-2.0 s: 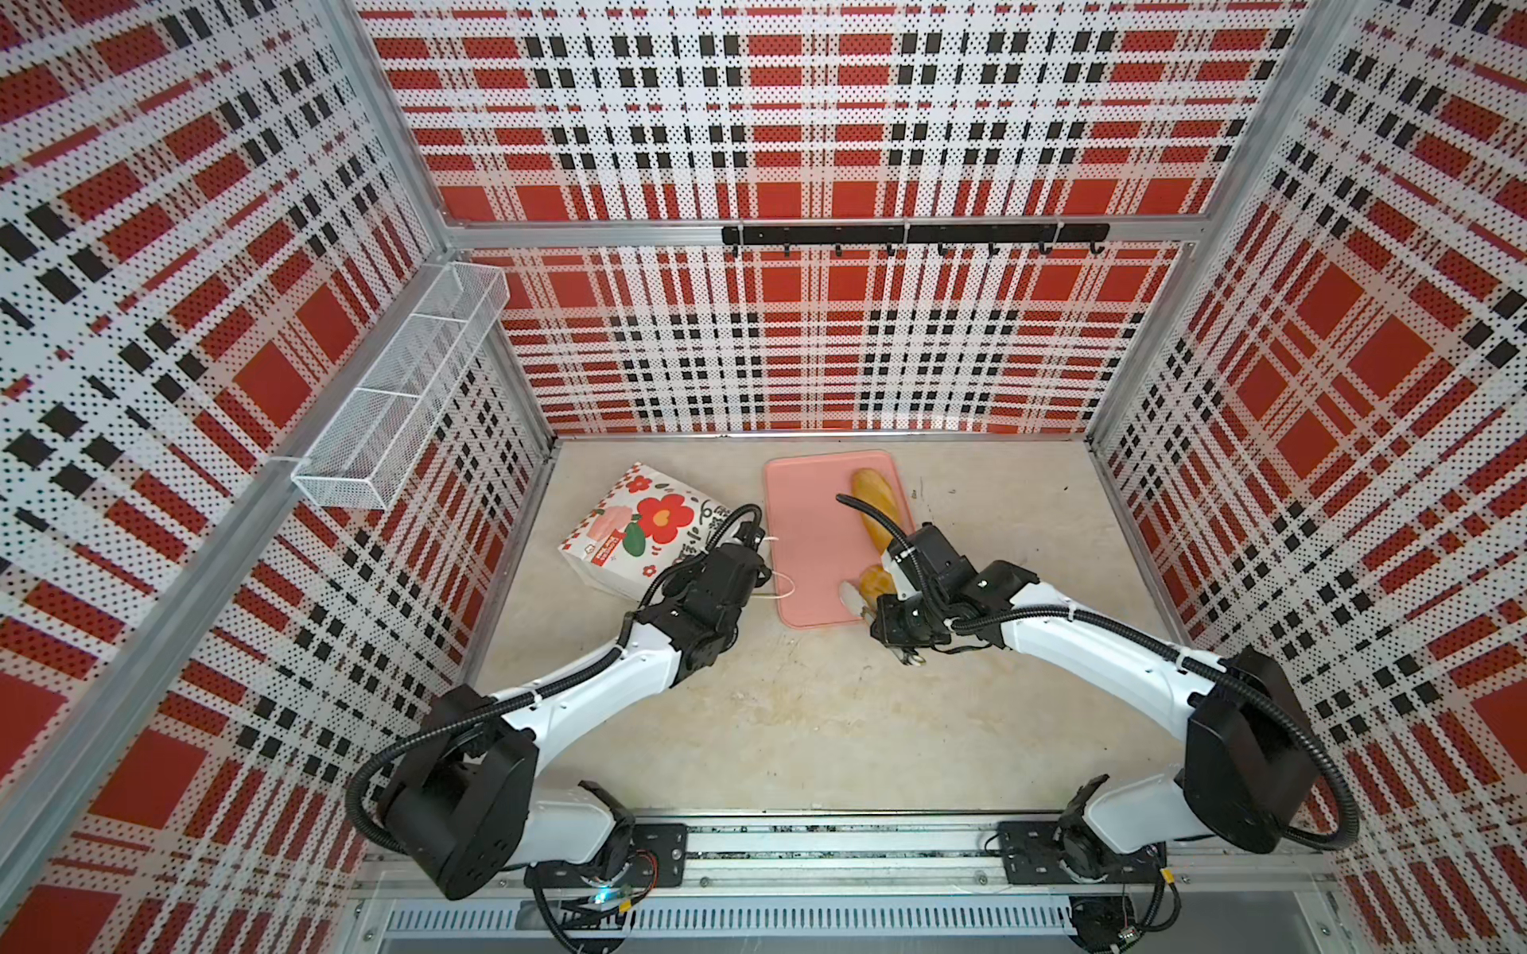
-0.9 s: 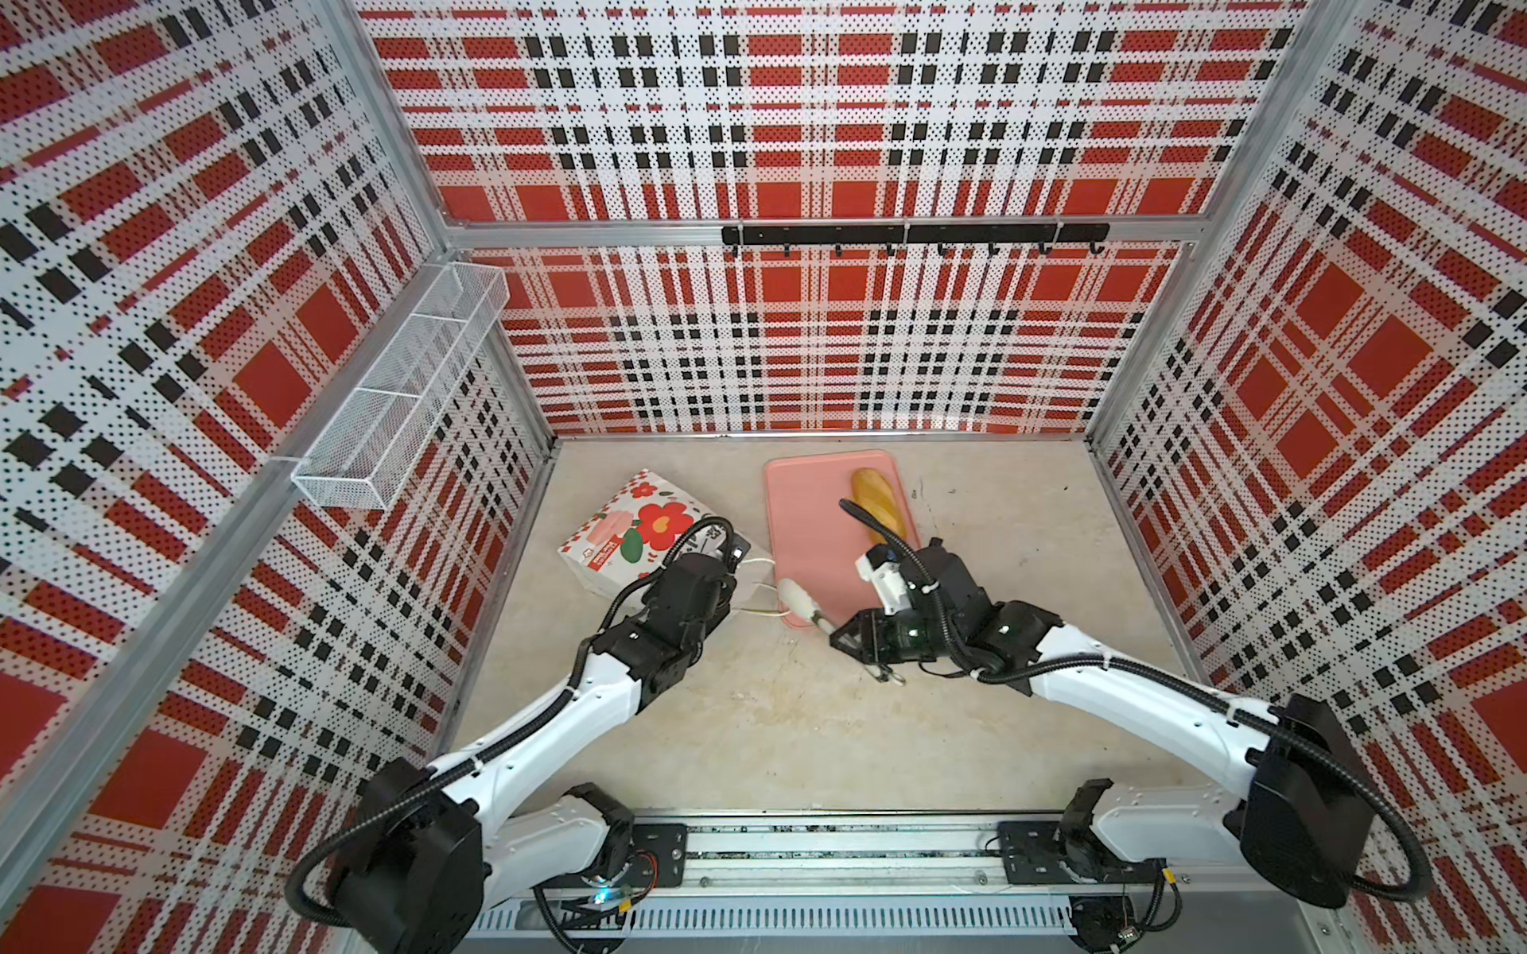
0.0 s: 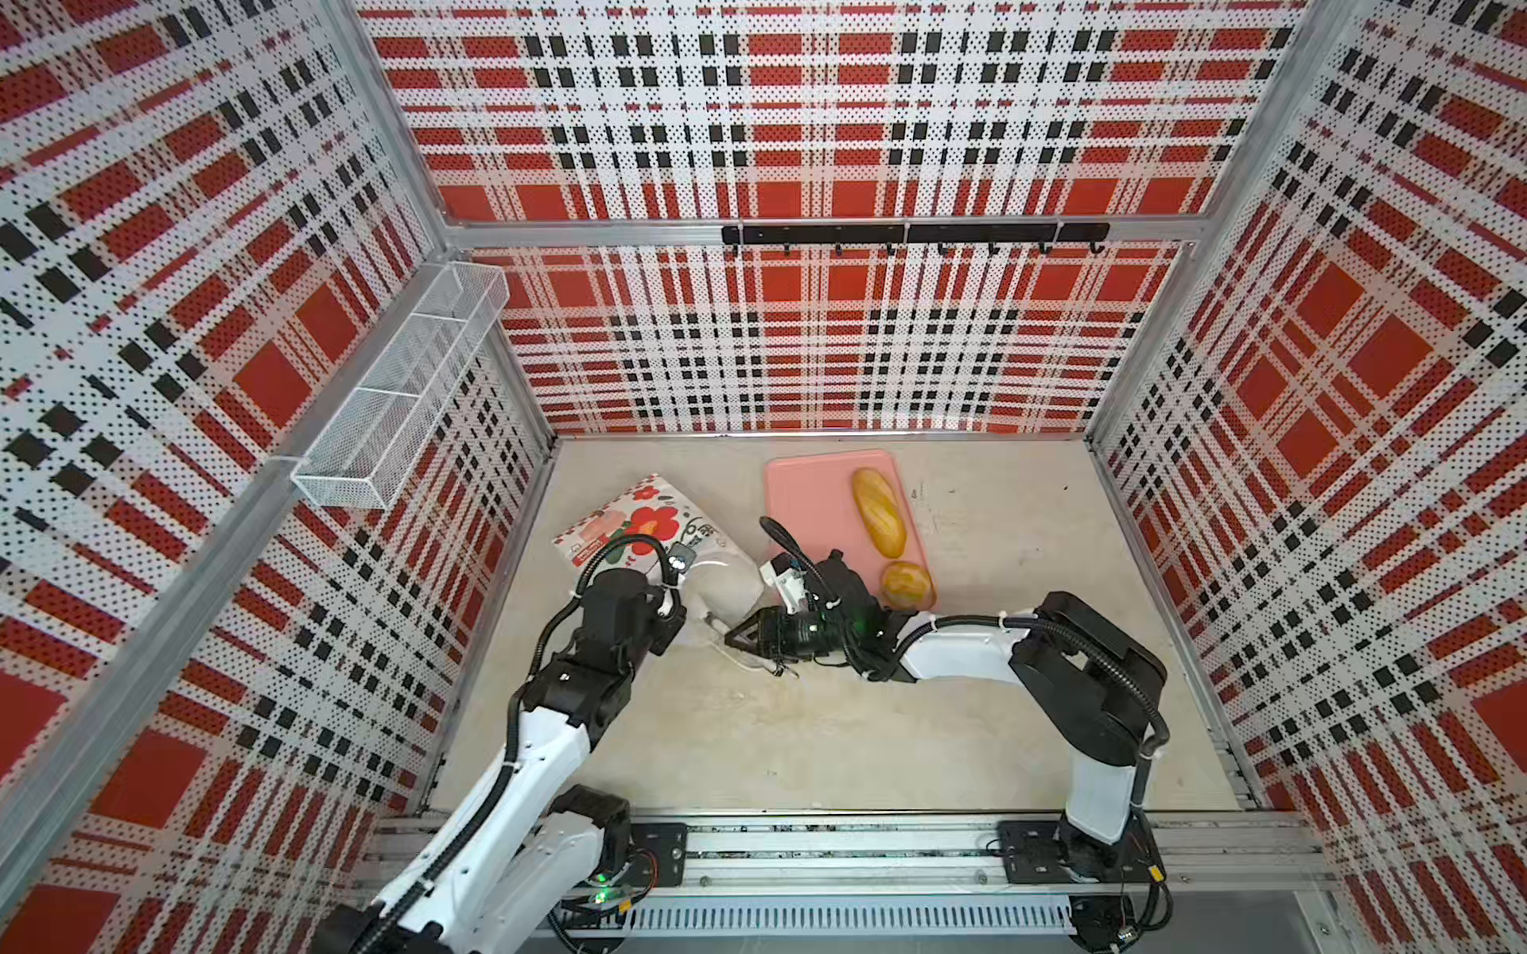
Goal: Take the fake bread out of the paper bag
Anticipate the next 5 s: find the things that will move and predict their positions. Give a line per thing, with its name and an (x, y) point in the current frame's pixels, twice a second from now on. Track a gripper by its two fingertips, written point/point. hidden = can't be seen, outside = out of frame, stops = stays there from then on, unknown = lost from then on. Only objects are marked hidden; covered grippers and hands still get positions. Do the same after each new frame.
fluted yellow bread: hidden hidden hidden hidden hidden hidden (714, 615) (747, 611) (807, 559) (833, 494) (827, 482)
white-tipped tongs: (740, 637) (734, 635) (730, 632) (726, 628) (723, 625) (745, 633) (771, 642) (814, 648) (866, 593) (877, 520) (864, 506)
robot's left gripper: (662, 585)/(662, 585) (683, 602)/(684, 602) (684, 601)/(684, 601) (687, 602)/(687, 602) (692, 606)/(692, 606) (695, 610)/(695, 610) (689, 605)/(689, 605) (672, 597)/(672, 597) stops
robot's right gripper: (726, 641)/(740, 644) (719, 636)/(735, 641) (724, 641)/(741, 647) (713, 638)/(729, 646) (711, 642)/(718, 644) (735, 636)/(743, 637) (766, 655)/(775, 655) (813, 657)/(822, 655) (880, 608)/(890, 607) (873, 517)/(882, 518) (861, 518)/(870, 520)

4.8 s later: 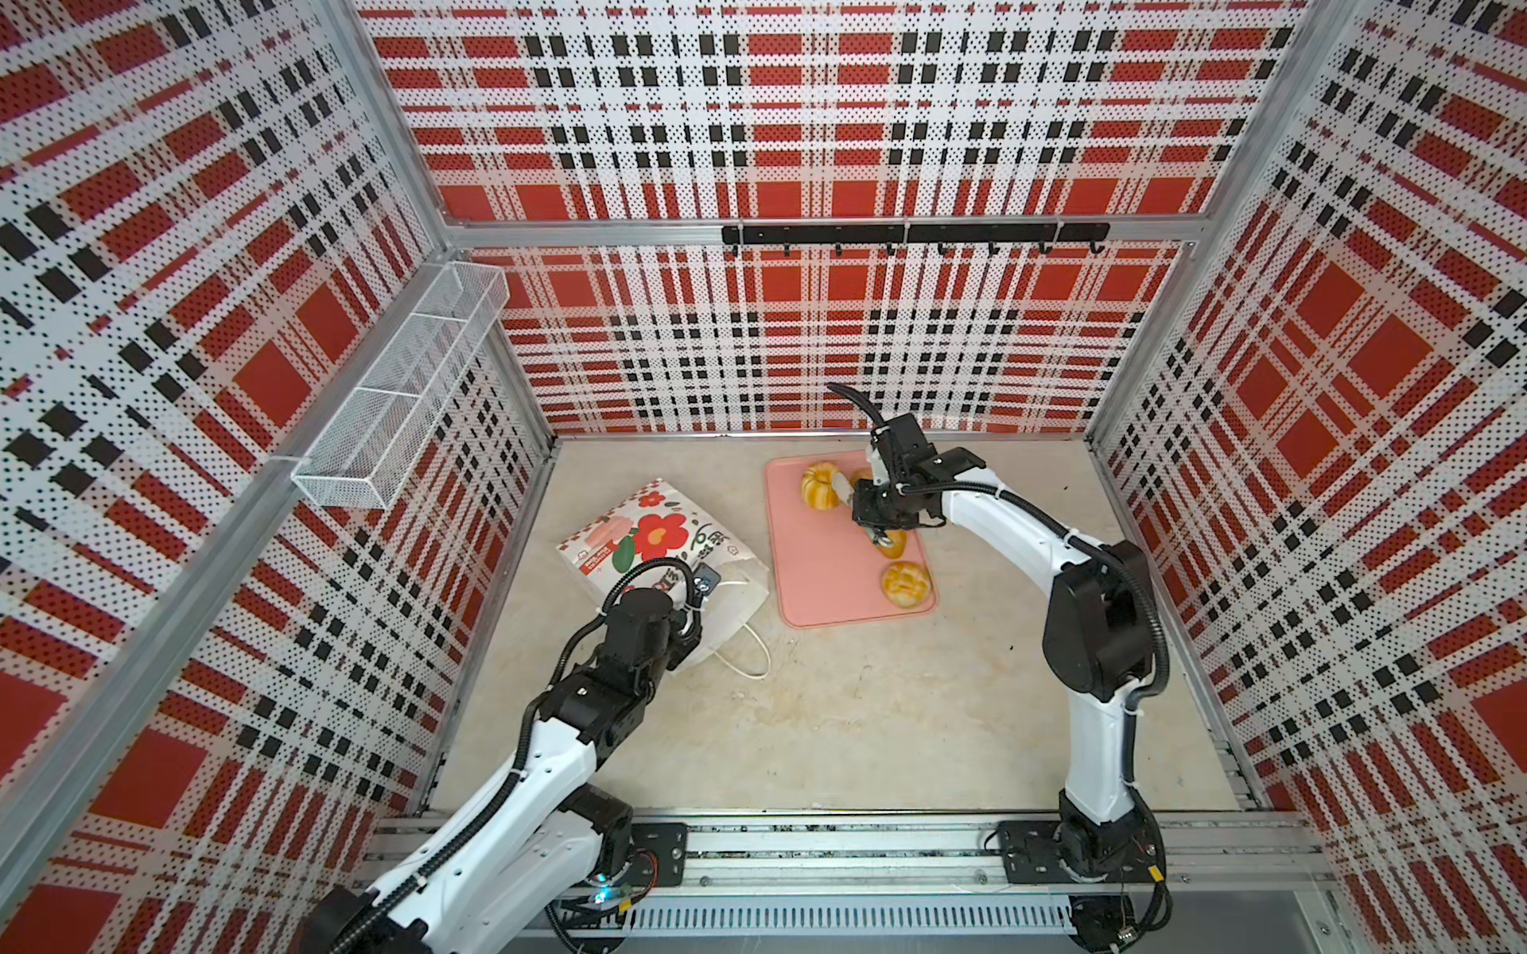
white-tipped tongs: (861, 510) (868, 498) (873, 489) (872, 489) (879, 494) (880, 567) (815, 634) (784, 643) (754, 653) (729, 658) (721, 645)
robot's right gripper: (855, 516)/(864, 517) (874, 504)/(882, 505) (869, 499)/(878, 500) (864, 501)/(886, 503) (872, 478)/(888, 481) (876, 591)/(887, 592) (799, 637)/(810, 638) (739, 649)/(749, 652) (717, 656)/(730, 653) (717, 657)/(736, 646) (706, 633)/(727, 621)

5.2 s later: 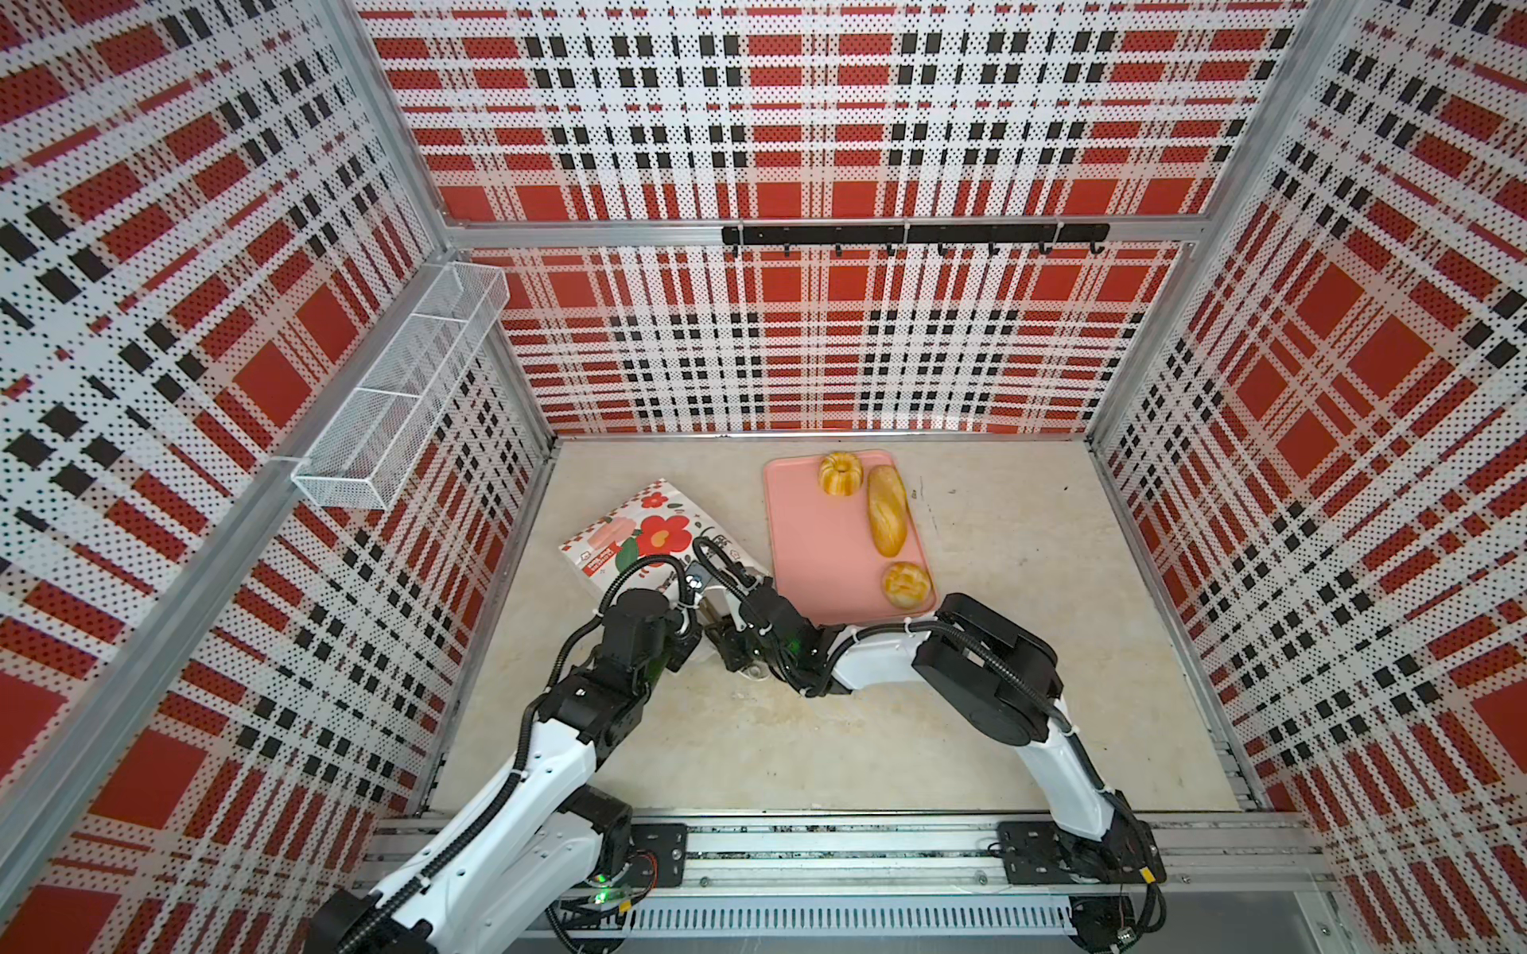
white-tipped tongs: (718, 639) (723, 637) (730, 637) (737, 658) (729, 656) (721, 653) (713, 651) (729, 658) (744, 664) (768, 678) (794, 695)
robot's right gripper: (708, 628)/(721, 621) (711, 631)/(718, 628) (720, 636)/(728, 634) (726, 664)/(739, 661) (712, 668)/(730, 664) (713, 662)/(734, 659) (695, 663)/(712, 663) (715, 666)/(723, 668) (736, 669)/(745, 670) (759, 679)/(768, 677) (780, 703)/(789, 700)

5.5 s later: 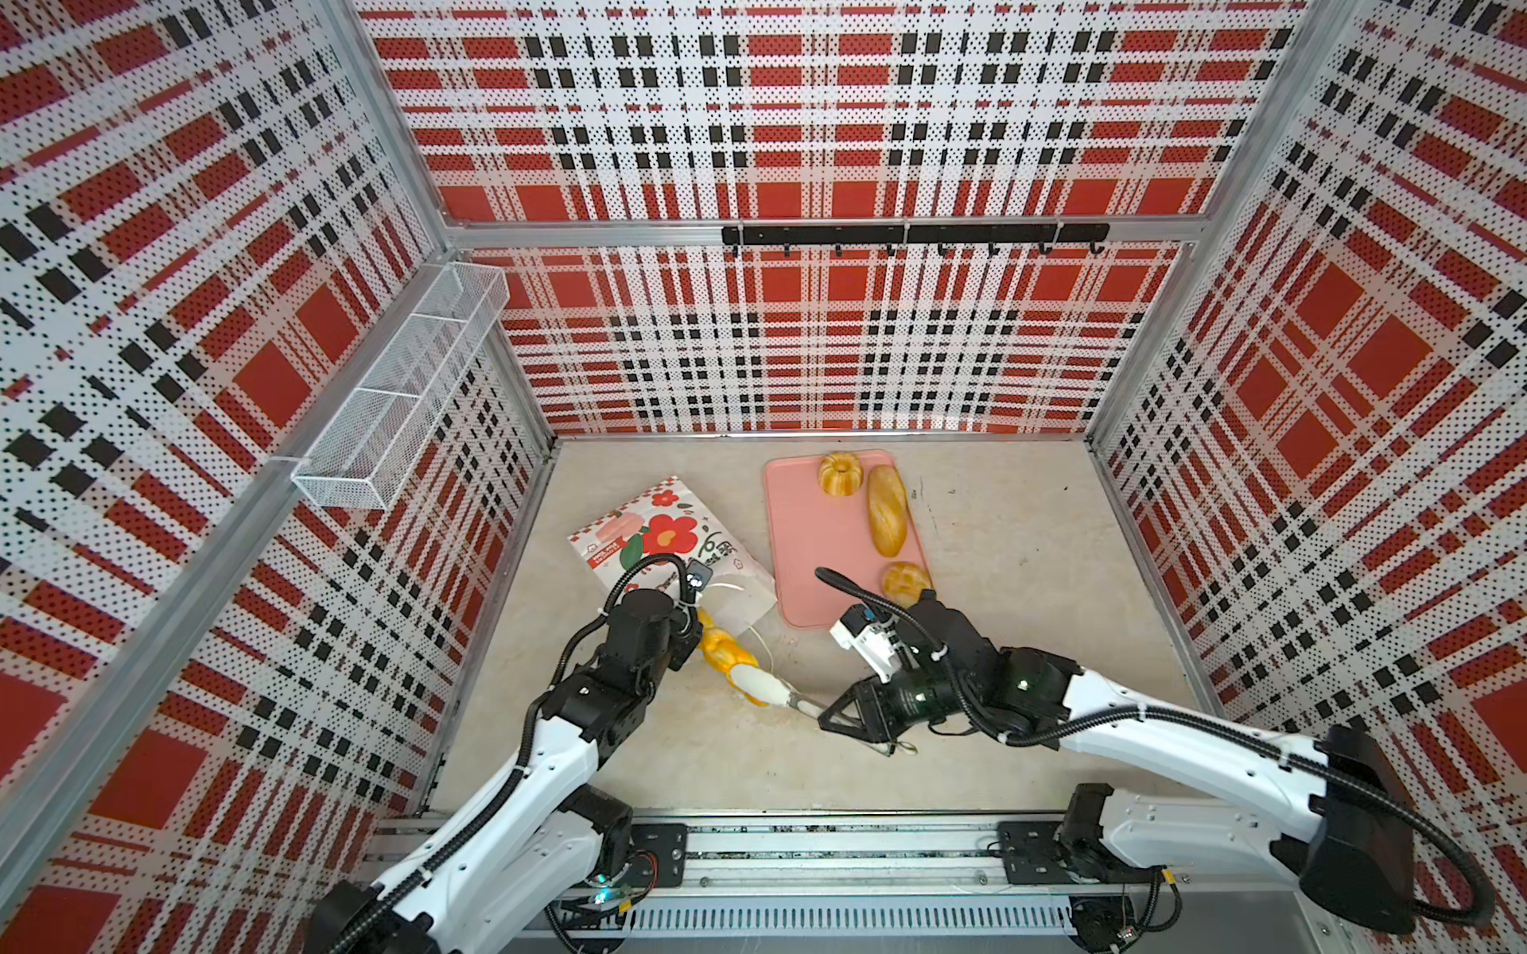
twisted bread stick: (728, 656) (814, 611) (806, 556) (799, 527) (797, 510) stops
white-tipped tongs: (821, 711) (909, 696) (868, 622) (846, 585) (835, 562) (842, 560) (848, 557) (849, 540) (848, 511) (859, 521) (857, 523)
robot's right gripper: (823, 724)/(830, 720) (911, 709)/(918, 706) (870, 631)/(878, 633) (833, 581)/(840, 585) (823, 558)/(830, 564) (826, 562)/(842, 575) (836, 552)/(856, 561) (854, 563)/(878, 569) (836, 519)/(849, 519) (853, 533)/(863, 532) (848, 531)/(858, 530)

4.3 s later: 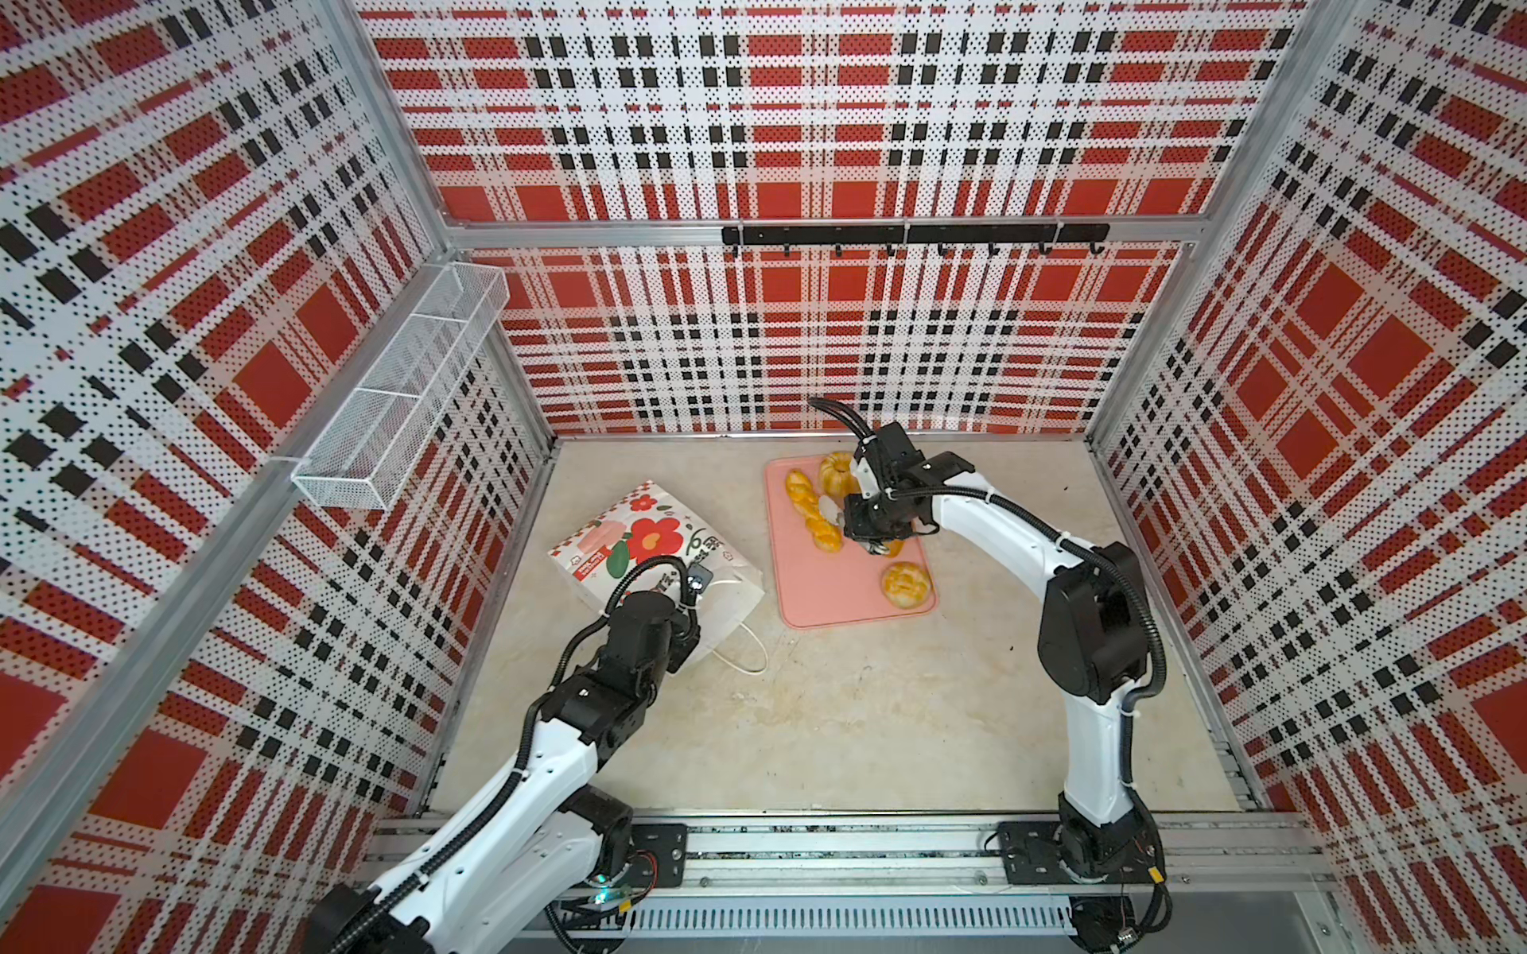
white-tipped tongs: (859, 520) (859, 522) (849, 525) (853, 535) (863, 570) (812, 641) (762, 626) (744, 608) (737, 601) (783, 630) (846, 638)
robot's right gripper: (847, 531)/(857, 531) (850, 533)/(860, 532) (839, 528)/(849, 528) (833, 537)/(843, 537) (863, 581)/(872, 582) (806, 651)/(820, 651) (745, 628)/(763, 631) (732, 611)/(751, 616) (729, 606)/(735, 608) (780, 639)/(789, 639) (848, 656)/(858, 655)

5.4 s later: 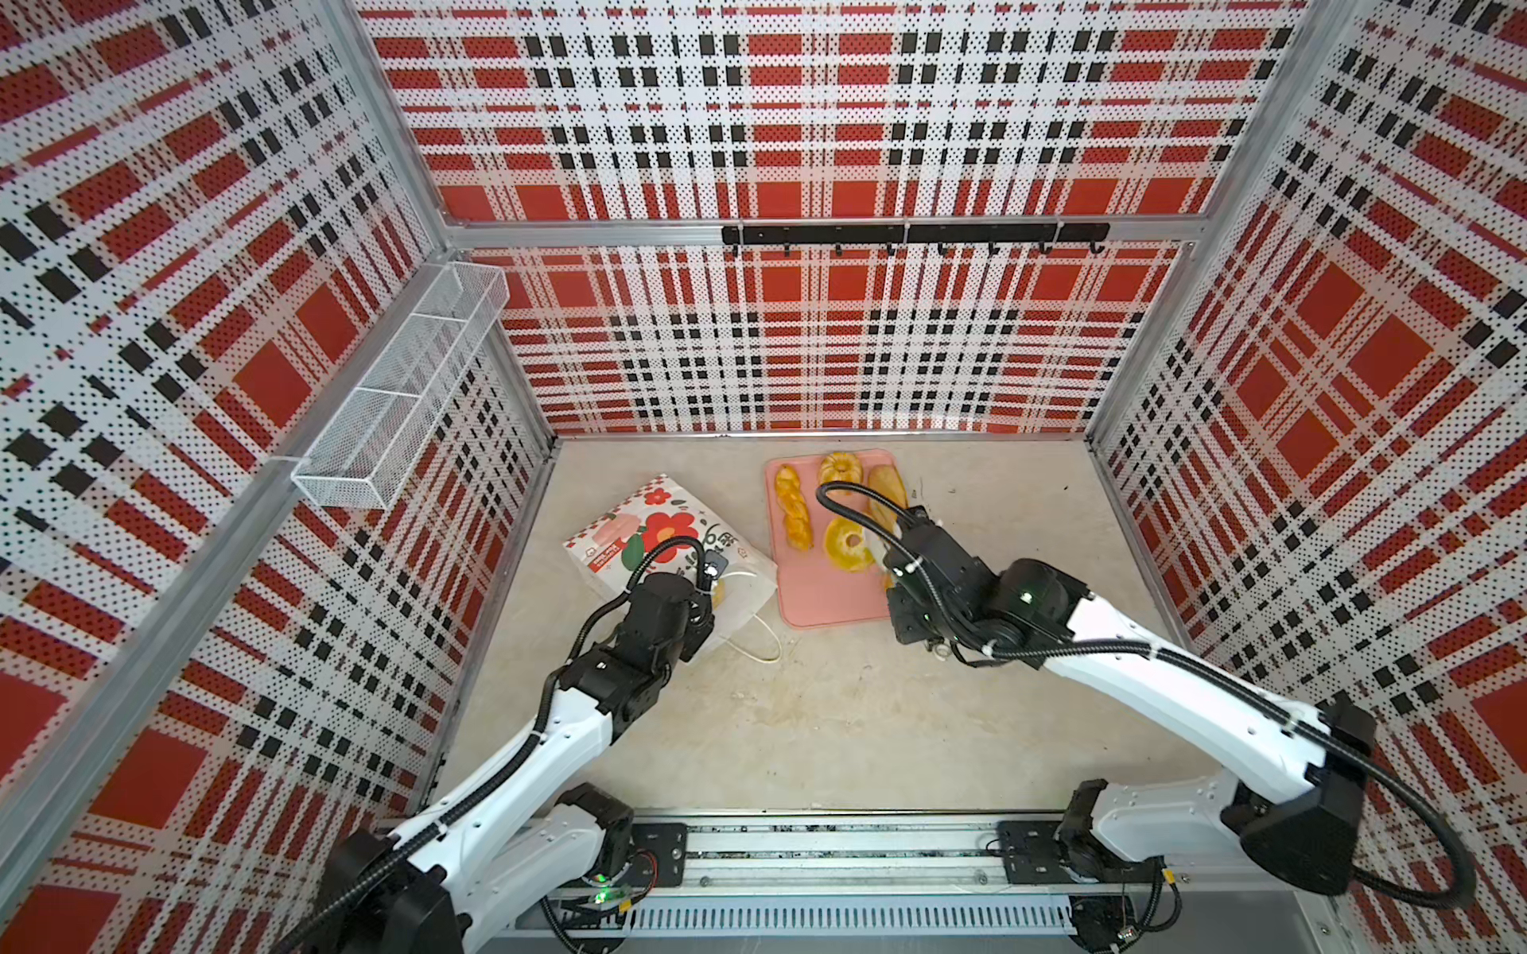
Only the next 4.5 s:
ring-shaped bread: (849, 541) (863, 497) (839, 502) (827, 519) stops
white-tipped tongs: (900, 587) (867, 533) (838, 540) (833, 547) (837, 560) (849, 559) (861, 565) (873, 571) (881, 563) (843, 553)
robot's right gripper: (902, 599)/(914, 595) (887, 543)/(895, 536) (856, 550)/(861, 542) (838, 575)/(854, 558) (841, 589)/(859, 575) (844, 578)/(854, 575) (844, 595)/(853, 593) (868, 585)/(877, 584) (881, 571)/(890, 570) (836, 557)/(844, 557)

